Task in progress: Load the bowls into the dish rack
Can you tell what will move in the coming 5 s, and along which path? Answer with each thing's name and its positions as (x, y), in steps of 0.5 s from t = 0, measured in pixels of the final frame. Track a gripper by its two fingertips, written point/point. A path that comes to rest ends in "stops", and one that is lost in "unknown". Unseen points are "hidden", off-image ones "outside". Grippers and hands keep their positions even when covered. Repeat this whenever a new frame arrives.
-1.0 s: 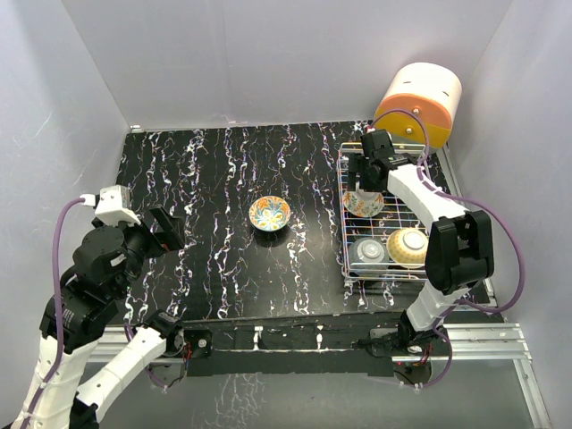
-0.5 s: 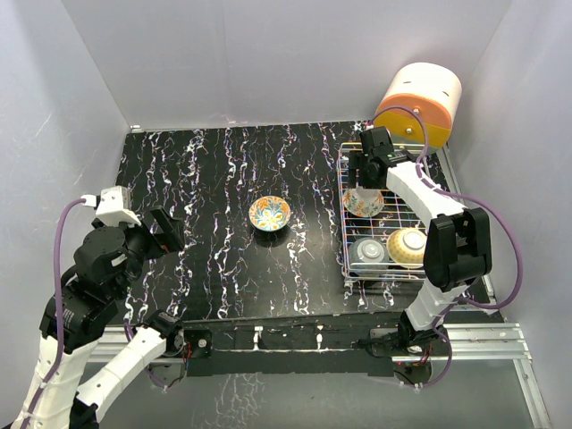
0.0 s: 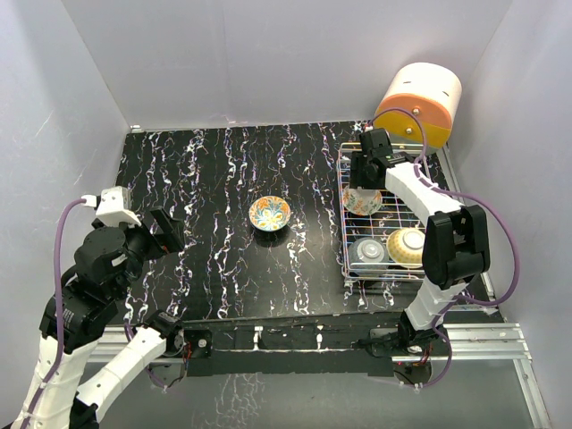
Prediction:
white bowl with orange flowers: (362, 199) (371, 206) (398, 214) (406, 212) stops
orange and blue patterned bowl: (269, 214) (269, 214) (269, 214) (269, 214) (269, 214) (269, 214) (269, 214) (269, 214) (269, 214) hidden (276, 204)
robot's left gripper: (144, 227)/(181, 220) (144, 227)/(181, 220) (148, 226)/(184, 221) (148, 225)/(185, 220) (149, 224)/(186, 220) (152, 222)/(189, 218) (131, 224)/(169, 215) (116, 230)/(155, 219) stops
robot's right gripper: (356, 186)/(375, 187) (364, 194)/(382, 195) (398, 200)/(416, 205) (407, 197)/(424, 203) (395, 196)/(426, 207) (364, 173)/(397, 179) (261, 212)/(289, 199) (250, 233)/(273, 216) (257, 229)/(269, 218) (261, 222)/(263, 220) (254, 210)/(257, 209)

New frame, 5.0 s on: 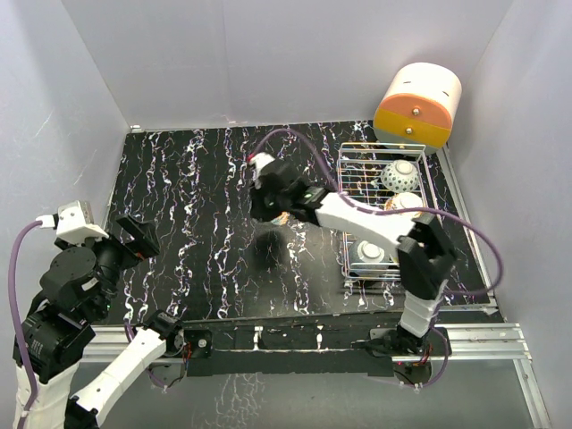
orange and blue patterned bowl: (272, 207) (336, 159) (344, 164) (348, 170) (352, 176) (355, 181) (359, 187) (360, 191) (361, 199) (360, 209) (361, 212)
robot's left gripper: (113, 233)/(152, 221) (122, 224)/(161, 214) (122, 224)/(161, 214) (124, 224)/(162, 214) (124, 225)/(162, 215) (125, 225)/(163, 215) (129, 226)/(167, 216) (131, 229)/(168, 220) (134, 231)/(170, 222) (132, 233)/(168, 223) (139, 229)/(174, 221)
robot's right gripper: (253, 213)/(255, 212) (331, 150)/(332, 151) (363, 155)/(363, 157) (363, 156)/(364, 157) (356, 162)/(356, 164) (355, 171)/(356, 175) (359, 184)/(359, 192) (359, 192)/(360, 203) (359, 202)/(362, 216) (361, 197)/(364, 212) (358, 164)/(368, 179)

